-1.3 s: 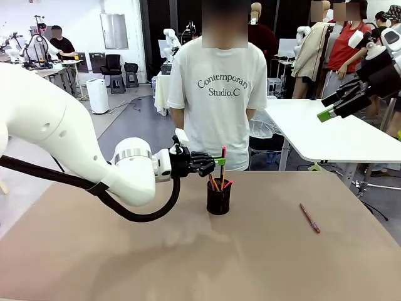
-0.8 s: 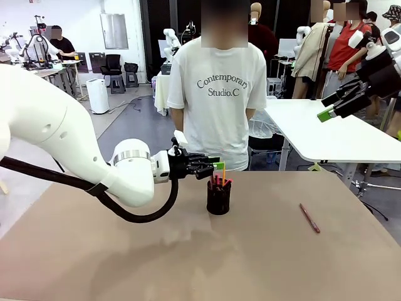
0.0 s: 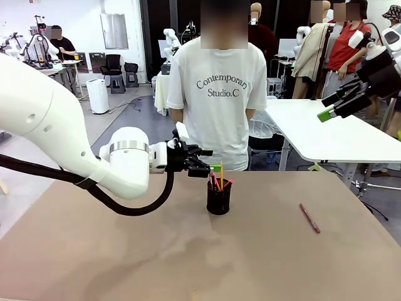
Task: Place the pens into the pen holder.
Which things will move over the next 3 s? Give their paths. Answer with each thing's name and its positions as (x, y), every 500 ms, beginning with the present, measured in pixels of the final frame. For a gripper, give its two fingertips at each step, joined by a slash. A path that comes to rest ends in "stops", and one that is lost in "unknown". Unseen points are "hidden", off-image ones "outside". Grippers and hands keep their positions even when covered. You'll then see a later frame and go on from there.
robot's left gripper: (221, 169)/(213, 153) (209, 175)/(205, 158) (181, 166)/(179, 150) (159, 139)/(154, 125) (120, 113)/(113, 104) (113, 119)/(108, 110) (113, 119)/(108, 111)

